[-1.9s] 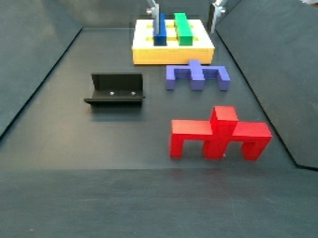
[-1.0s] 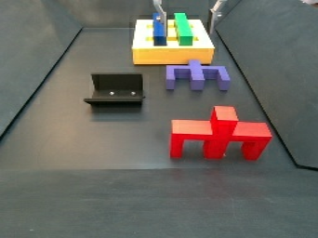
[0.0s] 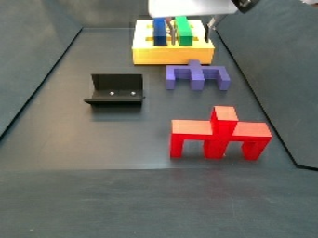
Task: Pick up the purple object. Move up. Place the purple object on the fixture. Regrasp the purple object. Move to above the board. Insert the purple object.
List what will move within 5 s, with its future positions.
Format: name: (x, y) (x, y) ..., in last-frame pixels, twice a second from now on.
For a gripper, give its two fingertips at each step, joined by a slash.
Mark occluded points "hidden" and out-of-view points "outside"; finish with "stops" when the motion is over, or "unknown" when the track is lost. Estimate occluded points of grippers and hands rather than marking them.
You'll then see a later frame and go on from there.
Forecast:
purple three-pronged block: (197, 75) (197, 75) (197, 75) (195, 74) (194, 74) (195, 74) (194, 73) (186, 58) (172, 45) (157, 37) (142, 37)
gripper: (173, 43)/(205, 41) (174, 57)/(204, 56) (175, 65)/(204, 65) (184, 68)/(197, 68) (184, 68)/(197, 68) (184, 66)/(197, 67) (183, 67)/(196, 66) (184, 51)/(198, 51) (166, 44)/(181, 44) (146, 22)/(162, 22) (130, 15)/(146, 15)

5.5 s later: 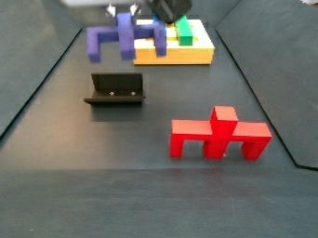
purple three-pronged block: (126, 37) (118, 61) (110, 74) (112, 79) stops
gripper: (116, 24)/(132, 23) (107, 47)/(123, 46) (98, 58)/(114, 57) (93, 63)/(123, 62) (86, 48)/(123, 48) (85, 45)/(121, 47) (83, 46)/(121, 48) (85, 54)/(123, 59) (86, 63)/(124, 68) (81, 49)/(119, 55) (81, 40)/(118, 46)

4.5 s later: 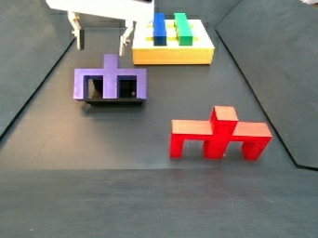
gripper: (81, 49)/(119, 55) (81, 40)/(118, 46) (83, 45)/(119, 51) (86, 54)/(121, 59) (90, 61)/(124, 66) (92, 65)/(128, 69) (94, 66)/(129, 69) (103, 63)/(119, 65) (103, 62)/(119, 64) (103, 63)/(118, 65) (94, 24)/(112, 26)

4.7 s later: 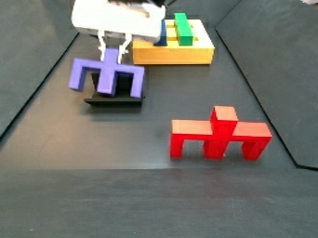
purple three-pronged block: (108, 73) hidden hidden hidden hidden hidden hidden hidden hidden (171, 0) (172, 0)
gripper: (103, 62)/(119, 64) outside outside outside outside outside outside outside outside outside outside

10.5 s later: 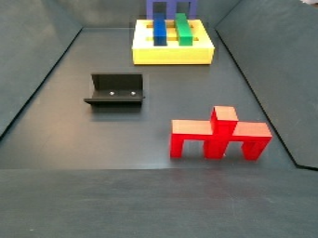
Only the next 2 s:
purple three-pronged block: (171, 5) (170, 5) (170, 8) (170, 10) (170, 12)
gripper: outside outside outside (164, 1)/(176, 1) (163, 2)/(174, 2)

